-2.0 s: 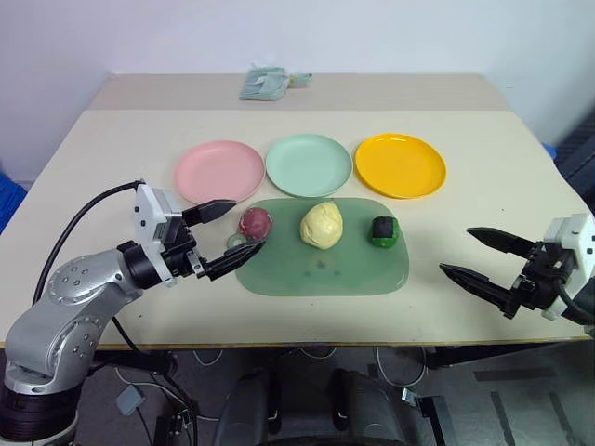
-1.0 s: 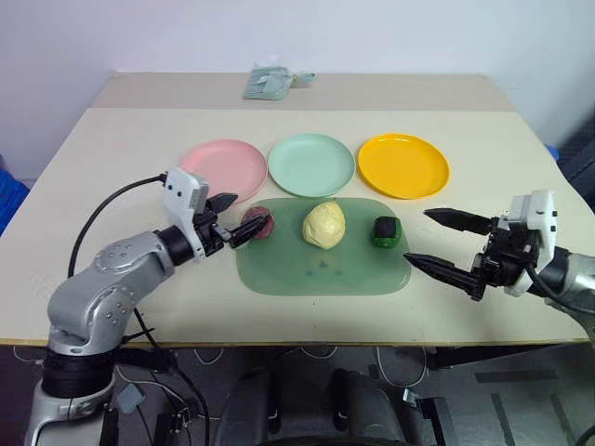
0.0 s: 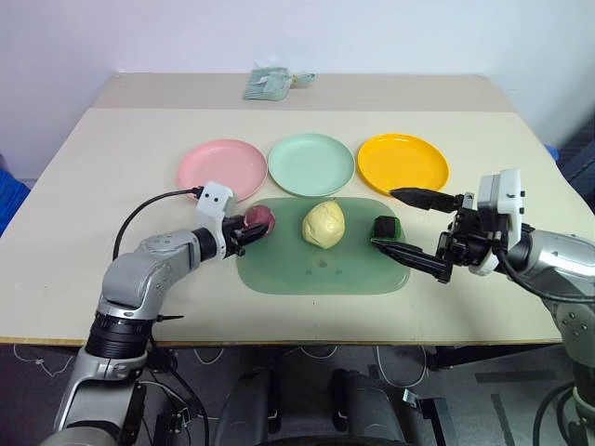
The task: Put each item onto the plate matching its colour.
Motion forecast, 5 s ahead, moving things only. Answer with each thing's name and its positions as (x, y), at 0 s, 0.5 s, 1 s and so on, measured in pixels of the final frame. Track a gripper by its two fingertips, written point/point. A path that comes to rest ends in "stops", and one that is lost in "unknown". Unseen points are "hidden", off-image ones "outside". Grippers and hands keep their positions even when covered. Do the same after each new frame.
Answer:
purple-red ball: (259, 220) (218, 149) (227, 165) (223, 177) (219, 182) (215, 187) stops
pale yellow pear: (324, 225) (324, 225) (323, 224) (319, 224) (317, 225) (314, 226) (312, 226) (312, 229) (311, 228) (308, 228) (303, 229)
left gripper: (246, 218)/(269, 226) (206, 152)/(228, 151) (214, 168)/(246, 162) (220, 188)/(248, 198) (219, 211)/(239, 239) (218, 235)/(230, 281) (221, 235)/(233, 284) (225, 230)/(239, 278) (229, 224)/(245, 271) (230, 220)/(248, 267) (230, 220)/(248, 267)
right gripper: (390, 191)/(370, 241) (382, 183)/(363, 230) (375, 182)/(354, 227) (357, 185)/(334, 224) (341, 194)/(318, 227) (325, 202)/(302, 230) (319, 202)/(299, 226) (322, 199)/(299, 224) (324, 206)/(297, 230) (322, 209)/(297, 234) (316, 214)/(291, 241)

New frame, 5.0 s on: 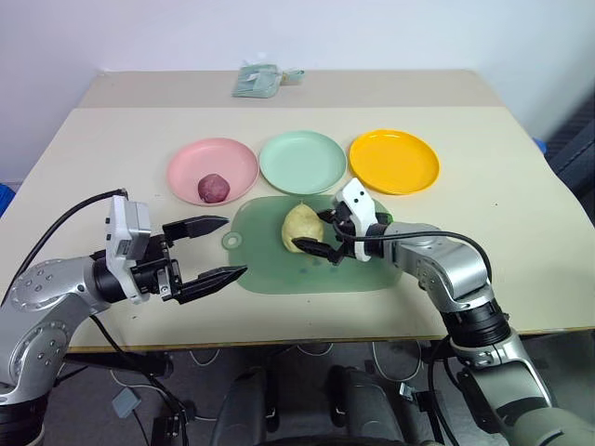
pale yellow pear: (303, 229) (336, 172) (409, 160) (416, 166) (425, 170) (425, 170) (415, 167) (421, 169) (417, 168) stops
green ball with black patch: (378, 228) (378, 228) (374, 226) (380, 227) (389, 229) (389, 229) (380, 228) (387, 228) (374, 205) (341, 199) (325, 199)
left gripper: (230, 220)/(248, 267) (231, 218)/(252, 264) (226, 225)/(250, 269) (256, 215)/(279, 255) (294, 204)/(315, 237) (341, 200)/(357, 231) (283, 218)/(293, 257) (236, 238)/(246, 284) (232, 240)/(246, 285) (225, 241)/(246, 285) (223, 236)/(247, 281)
right gripper: (316, 214)/(291, 241) (352, 164)/(322, 180) (417, 139)/(392, 155) (436, 169)/(408, 188) (459, 204)/(428, 229) (505, 229)/(461, 253) (441, 214)/(403, 237) (403, 216)/(374, 239) (385, 215)/(375, 222) (350, 185)/(340, 194) (345, 190)/(328, 207)

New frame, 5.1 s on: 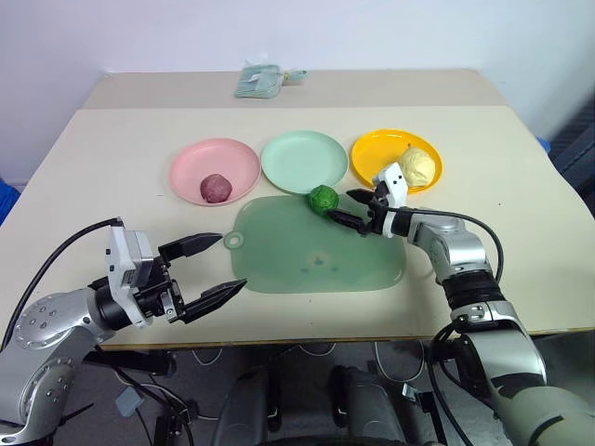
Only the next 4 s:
green ball with black patch: (323, 200) (321, 200) (321, 200) (321, 201) (321, 203) (321, 205) (310, 140) (294, 141) (298, 144)
left gripper: (223, 235)/(247, 280) (220, 239)/(246, 282) (217, 243)/(244, 284) (216, 242)/(245, 282) (216, 239)/(246, 280) (216, 237)/(247, 277) (213, 238)/(246, 275) (199, 231)/(237, 261) (192, 219)/(230, 246)
right gripper: (346, 192)/(326, 212) (339, 193)/(315, 213) (330, 189)/(303, 211) (329, 189)/(304, 209) (328, 190)/(304, 208) (326, 191)/(305, 206) (324, 128)/(298, 142) (339, 141)/(312, 162) (403, 194)/(376, 220)

